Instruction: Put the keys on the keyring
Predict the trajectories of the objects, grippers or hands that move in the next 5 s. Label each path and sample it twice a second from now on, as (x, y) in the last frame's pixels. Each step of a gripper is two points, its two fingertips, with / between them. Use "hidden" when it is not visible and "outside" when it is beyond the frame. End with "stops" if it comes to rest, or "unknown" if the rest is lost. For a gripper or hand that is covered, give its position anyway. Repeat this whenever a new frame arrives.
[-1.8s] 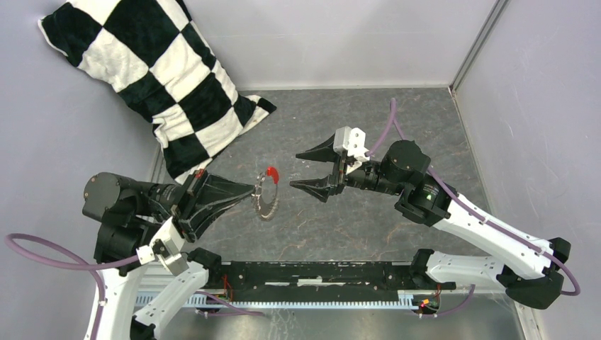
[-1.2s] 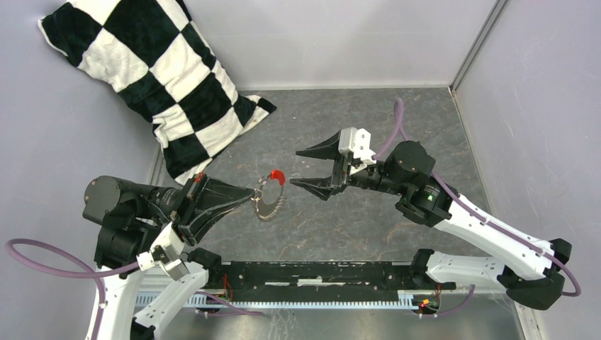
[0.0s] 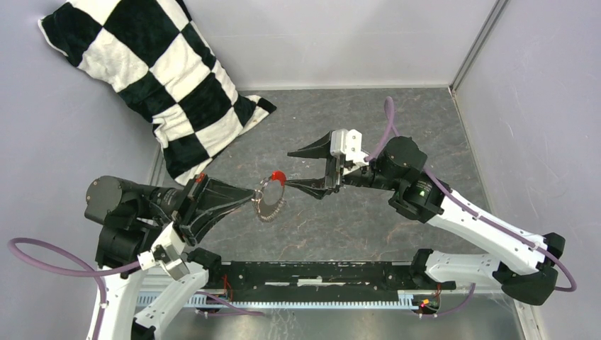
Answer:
large metal keyring with red tab: (270, 196) (271, 201) (272, 206) (274, 211) (277, 214) (278, 215) (278, 207) (277, 209) (276, 208) (277, 204) (279, 204)
robot's left gripper: (256, 193)/(256, 193) (261, 194)/(261, 194) (267, 201)/(267, 201) (267, 207)/(267, 207) (272, 204)/(272, 204) (272, 203)/(272, 203) (272, 199)/(272, 199) (272, 197)/(272, 197) (271, 197)/(271, 197) (270, 196)/(270, 196) (271, 191)/(271, 192)
robot's right gripper: (284, 179)/(288, 153) (302, 159)/(316, 143) (326, 178)/(337, 171) (323, 173)/(335, 166) (292, 165)/(296, 146) (280, 204)/(278, 187) (277, 199)/(276, 187) (274, 201)/(273, 188) (276, 205)/(275, 189) (273, 200)/(272, 190) (272, 192)/(272, 192)

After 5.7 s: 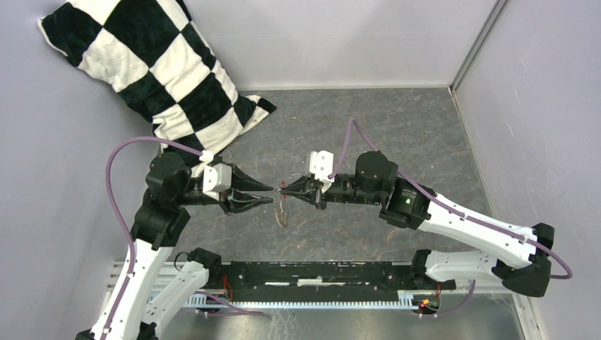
large metal keyring with red tab: (282, 205) (280, 200) (278, 203) (279, 202) (278, 205) (276, 209) (278, 209) (276, 214) (275, 219) stops
robot's left gripper: (274, 189)/(274, 198) (274, 187)/(274, 195) (275, 188)/(275, 192) (275, 188)/(275, 192) (274, 197)/(274, 197) (274, 200)/(274, 200) (273, 202)/(273, 202) (273, 210)/(273, 210) (271, 214)/(271, 214) stops
robot's right gripper: (281, 190)/(281, 190) (279, 190)/(279, 190) (278, 191)/(278, 191) (277, 191)/(277, 191) (277, 196)/(279, 180) (311, 158)/(325, 145) (334, 182)/(346, 176) (331, 181)/(346, 178) (333, 173)/(344, 173) (330, 180)/(339, 180) (327, 179)/(337, 180)

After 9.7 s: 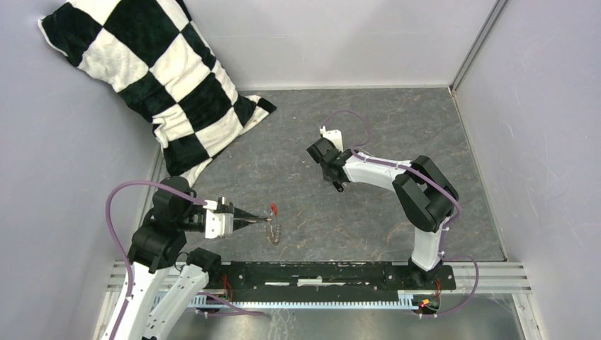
black-headed key: (339, 186) (339, 186) hidden hidden hidden (308, 199) (308, 207) (307, 215) (307, 217) stops
robot's right gripper: (334, 173)/(339, 173) (334, 173)/(339, 172) (333, 170)/(333, 170) (320, 171)/(320, 171) (304, 185)/(304, 185) (302, 191)/(302, 191) (316, 212)/(316, 212) (309, 206)/(310, 203) (309, 200)/(313, 194) (305, 204)/(306, 197) (305, 215)/(304, 210)

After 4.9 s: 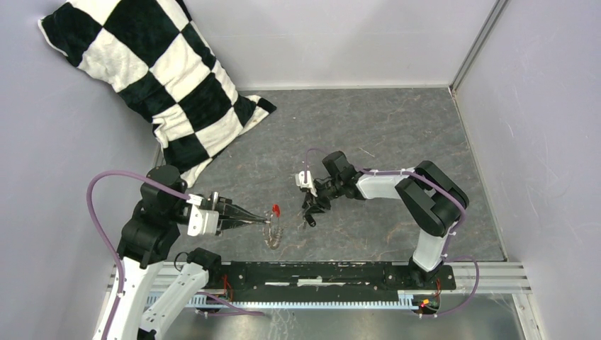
robot's right gripper: (304, 213)/(303, 208) (307, 213)/(306, 208) (312, 213)/(311, 208) (314, 217)/(313, 213) (314, 216)/(313, 211) (314, 208)/(313, 203) (313, 210)/(312, 205) (316, 207)/(315, 201) (313, 212)/(312, 206) stops

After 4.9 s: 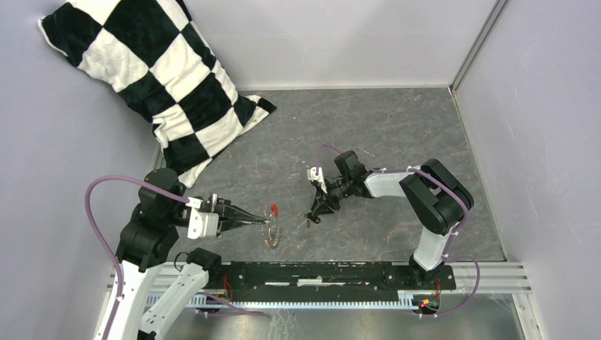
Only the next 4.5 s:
black-headed key: (313, 219) (313, 219) (309, 221) (309, 221) (309, 221) (309, 221) (309, 221) (307, 214) (297, 210) hidden
robot's right gripper: (312, 214)/(312, 210) (311, 211)/(311, 207) (311, 212)/(311, 210) (311, 214)/(310, 209) (310, 212)/(309, 206) (310, 214)/(308, 207) (309, 214)/(309, 213) (309, 212)/(309, 212) (299, 200)/(299, 200) (287, 204)/(287, 204)

